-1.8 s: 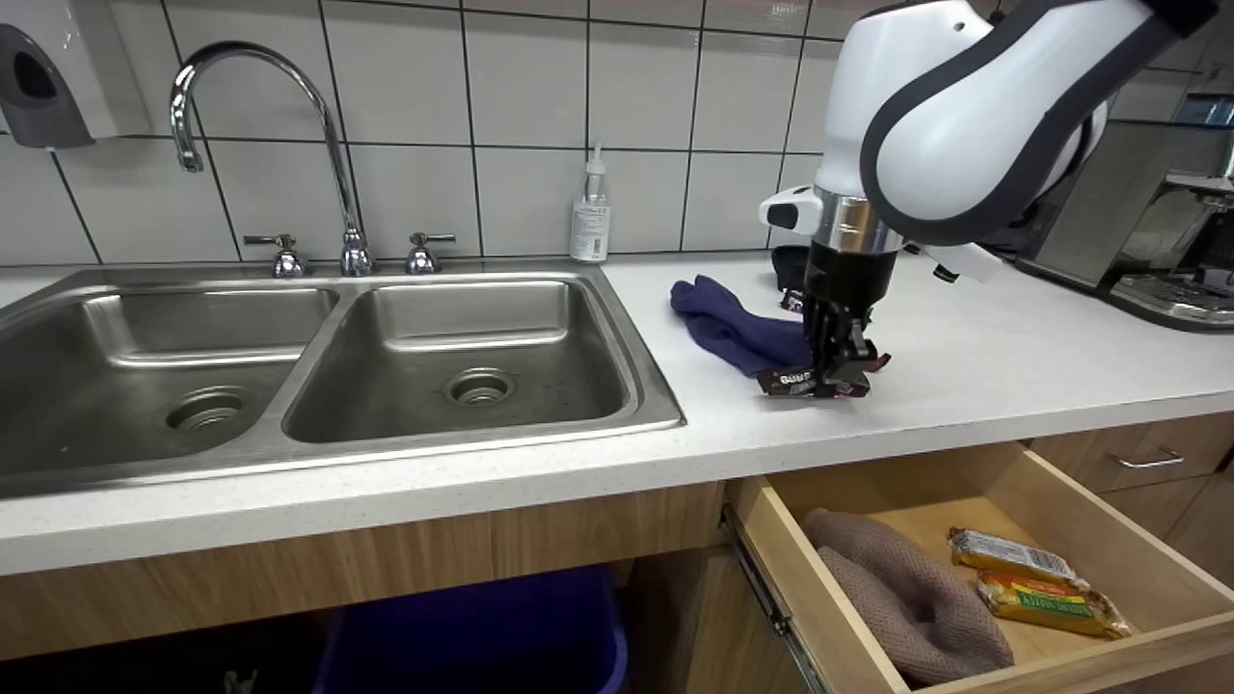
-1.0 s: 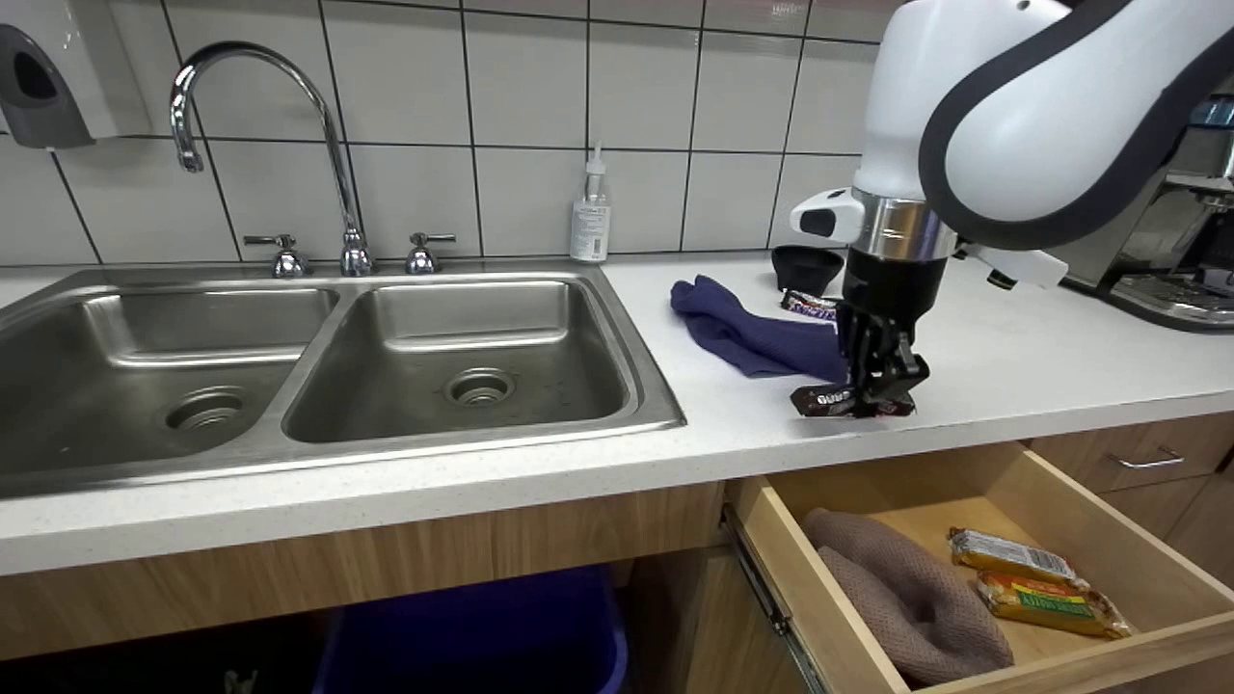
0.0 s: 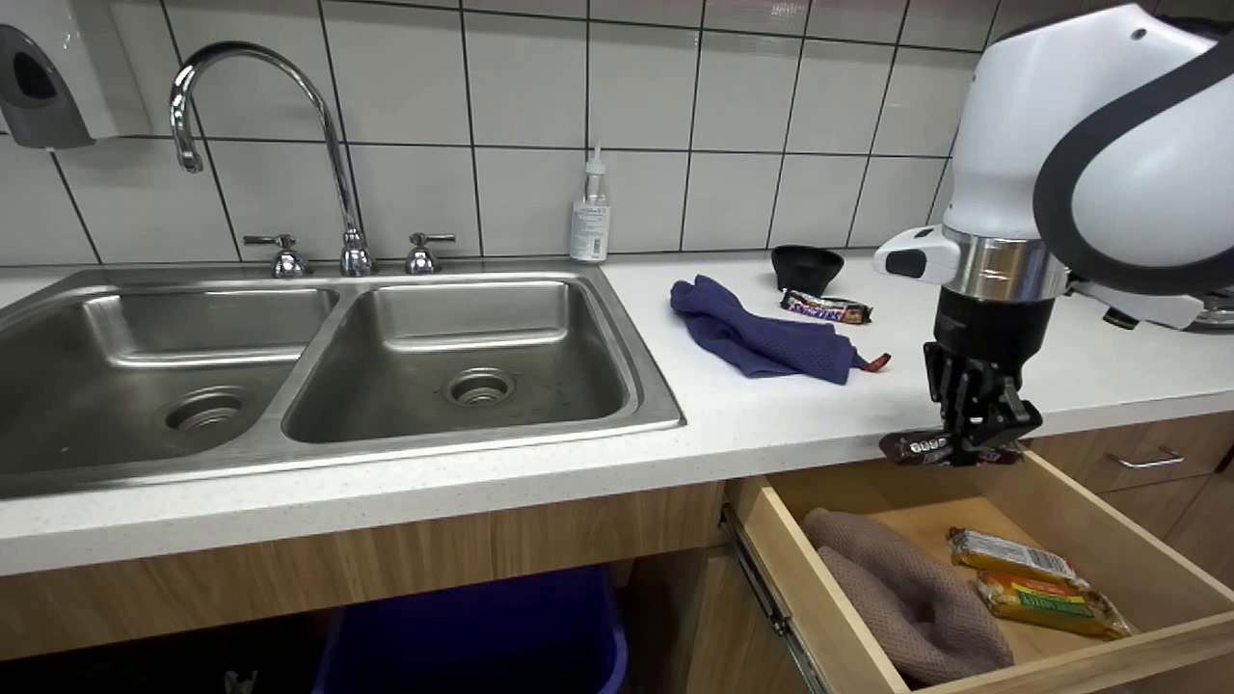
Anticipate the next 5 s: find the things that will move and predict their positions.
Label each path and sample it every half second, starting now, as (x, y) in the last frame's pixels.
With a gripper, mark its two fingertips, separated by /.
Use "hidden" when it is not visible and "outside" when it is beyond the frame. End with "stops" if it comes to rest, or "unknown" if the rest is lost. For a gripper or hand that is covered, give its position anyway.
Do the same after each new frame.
dark brown snack bar: (953, 449) (983, 462) (1001, 493) (1017, 524) (1009, 552) (1003, 561) stops
gripper: (950, 451)/(959, 461) (983, 464)/(991, 474) (996, 491)/(1003, 502) (1023, 528)/(1030, 539) (1026, 529)/(1038, 550) (1007, 496)/(1039, 553) (986, 461)/(1016, 522) (972, 433)/(1000, 491) (954, 393)/(974, 446) (934, 349)/(946, 397) (899, 320)/(905, 361)

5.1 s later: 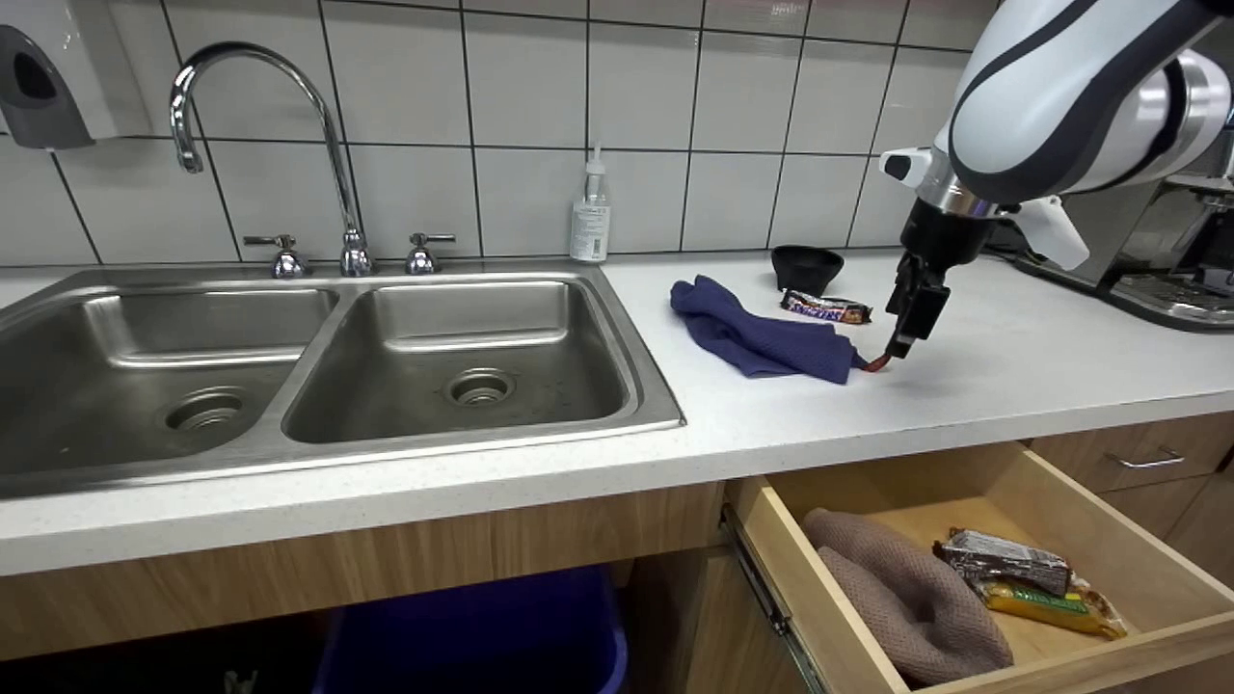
gripper: (890, 313)/(895, 353) (870, 299)/(871, 335) (858, 290)/(859, 323) (849, 287)/(851, 317) (832, 288)/(833, 316) (826, 291)/(827, 317) (825, 294)/(825, 318) (823, 302)/(823, 324) (817, 305)/(816, 320) (812, 302)/(811, 307) (809, 303)/(809, 304)

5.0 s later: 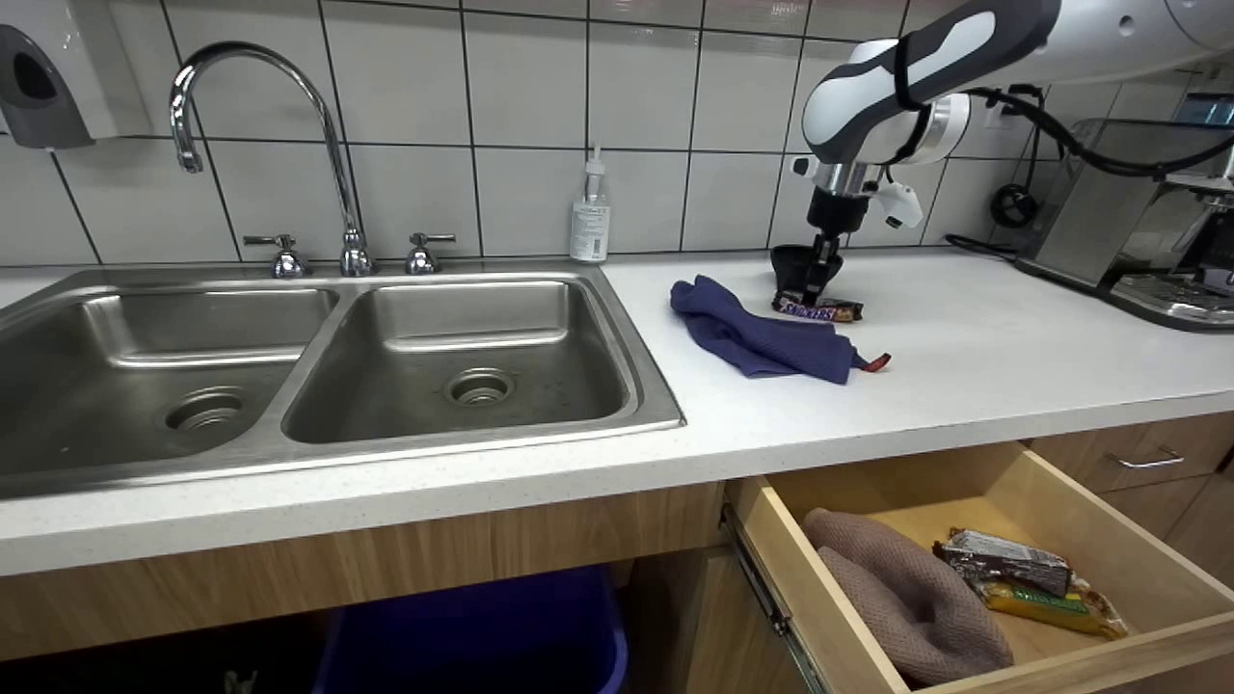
Snickers bar: (818, 308) (810, 307) (804, 294) (800, 286) (807, 296) (828, 311) (863, 335) (903, 362) (943, 390) (991, 423) (1033, 453)
gripper: (809, 303)/(809, 304) (803, 302)/(803, 302) (796, 288)/(796, 288) (792, 280)/(792, 280) (797, 290)/(797, 290) (816, 303)/(816, 303) (846, 320)/(846, 321) (879, 346)/(879, 346) (926, 380)/(927, 381) (979, 412)/(979, 413) (1017, 447)/(1017, 448)

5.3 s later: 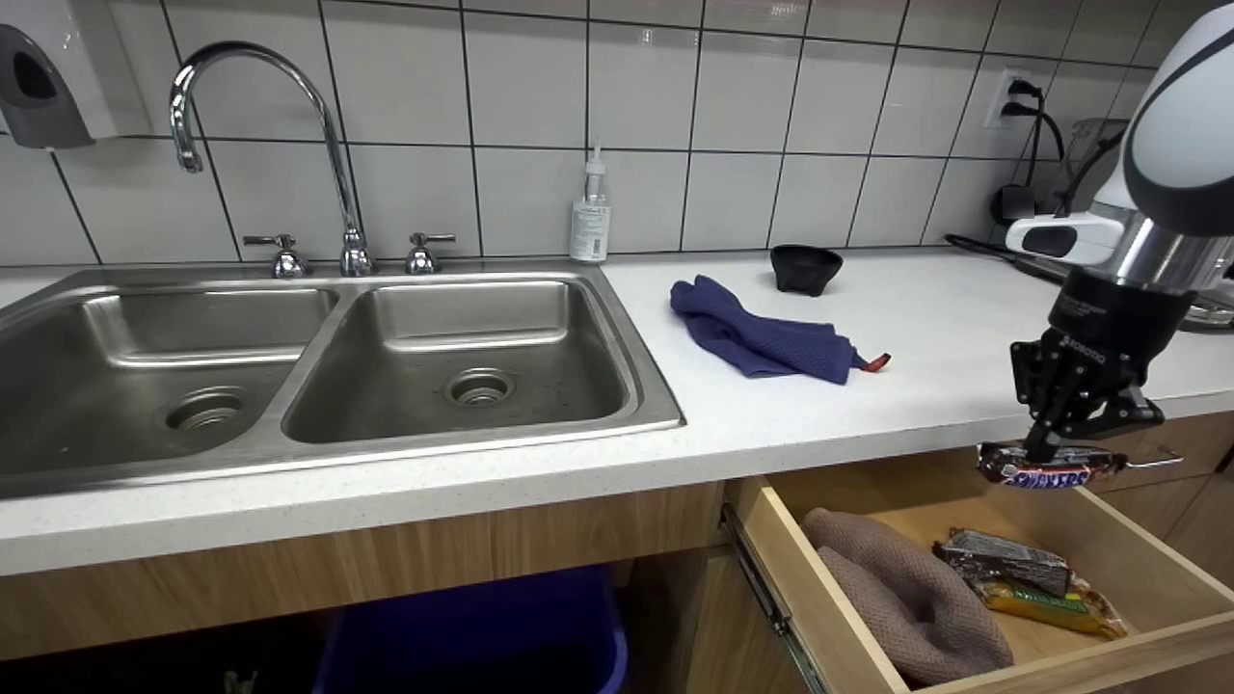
dark brown snack bar: (1003, 561) (1003, 561) (1003, 561) (977, 537) (921, 483) stops
Snickers bar: (1051, 467) (1065, 494) (1058, 513) (1042, 546) (1019, 619) (1010, 640) stops
gripper: (1034, 458)/(1034, 459) (1050, 483)/(1051, 484) (1040, 506)/(1041, 506) (1024, 501)/(1045, 517) (1007, 478)/(1071, 528) (1011, 473)/(1078, 533) (1030, 481)/(1088, 544) (1050, 503)/(1091, 572) (1064, 508)/(1076, 572) (1071, 519)/(1070, 579) (1102, 551)/(1101, 610)

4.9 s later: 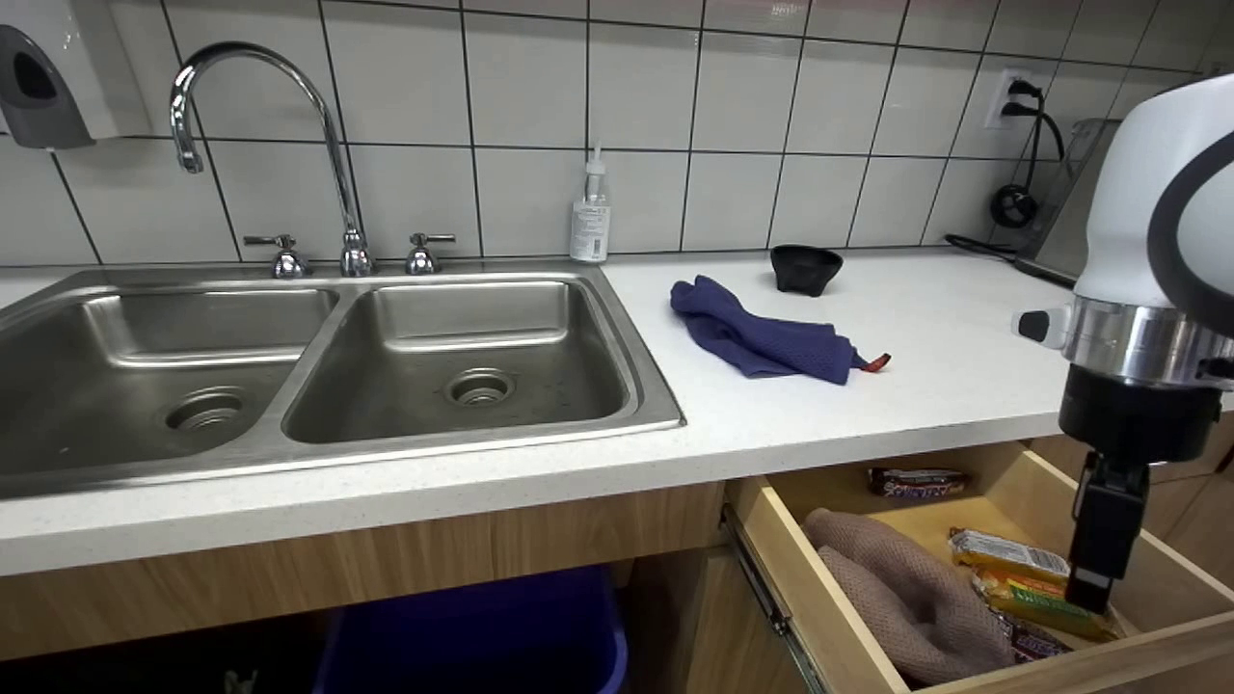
gripper: (1088, 544)/(1085, 603) (1145, 568)/(1148, 630) (1159, 578)/(1161, 640) (1159, 579)/(1161, 641) (1158, 566)/(1152, 622) (1184, 590)/(1165, 643) (1226, 622)/(1200, 675) outside outside outside (1208, 687)/outside

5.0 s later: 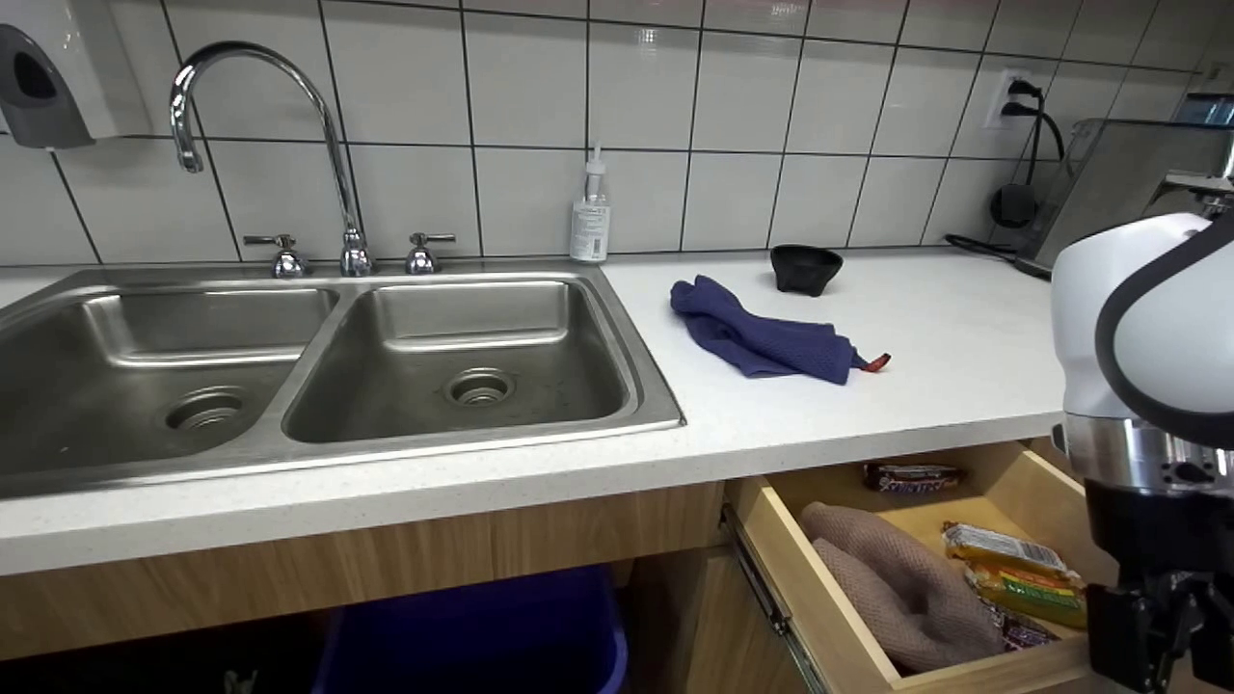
dark brown snack bar: (912, 478) (905, 469) (893, 459) hidden hidden hidden hidden hidden hidden hidden hidden
Snickers bar: (1005, 630) (990, 612) (969, 590) (947, 569) (932, 556) (923, 547) (919, 543) (914, 538) (911, 535) stops
wooden drawer: (978, 578) (967, 573) (952, 566) (938, 557) (928, 551) (922, 546) (919, 544) (915, 541) stops
gripper: (1208, 687)/outside (1180, 665)/outside (1144, 638)/(1087, 677) (1102, 609)/(1045, 644) (1080, 599)/(1022, 632) (1061, 591)/(1003, 624) (1052, 591)/(994, 622) (1038, 584)/(979, 613) (1033, 581)/(975, 611) (1028, 570)/(970, 600) (1028, 568)/(970, 600)

